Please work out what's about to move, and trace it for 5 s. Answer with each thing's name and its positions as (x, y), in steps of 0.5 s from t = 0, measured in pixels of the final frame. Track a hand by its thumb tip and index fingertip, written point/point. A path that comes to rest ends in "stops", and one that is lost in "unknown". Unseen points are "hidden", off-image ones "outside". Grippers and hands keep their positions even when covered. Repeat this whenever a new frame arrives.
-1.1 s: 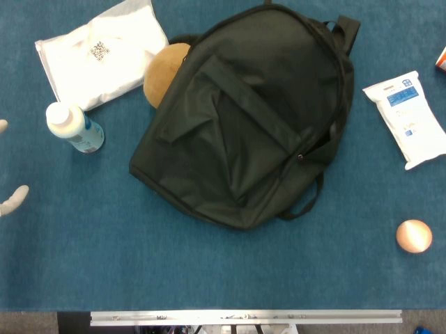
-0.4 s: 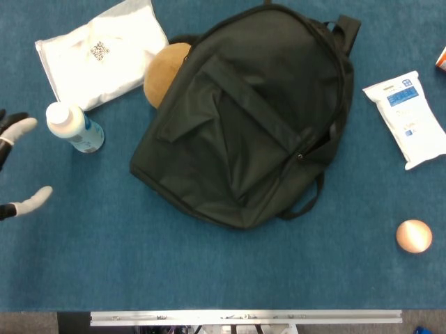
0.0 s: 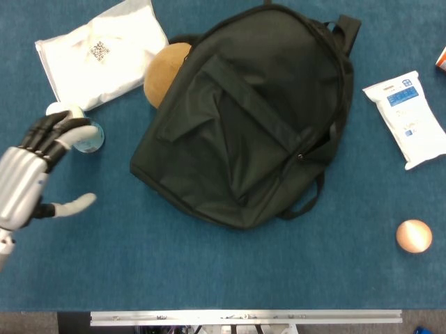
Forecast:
five-fingered robot hand: (94, 196)/(96, 129) (135, 215)/(158, 155) (164, 226)/(181, 155) (185, 215)/(194, 142) (194, 205)/(199, 135) (196, 202)/(199, 131) (196, 198)/(197, 125) (197, 208)/(200, 138) (168, 194)/(165, 120) (91, 182)/(73, 103) (33, 191)/(11, 115)

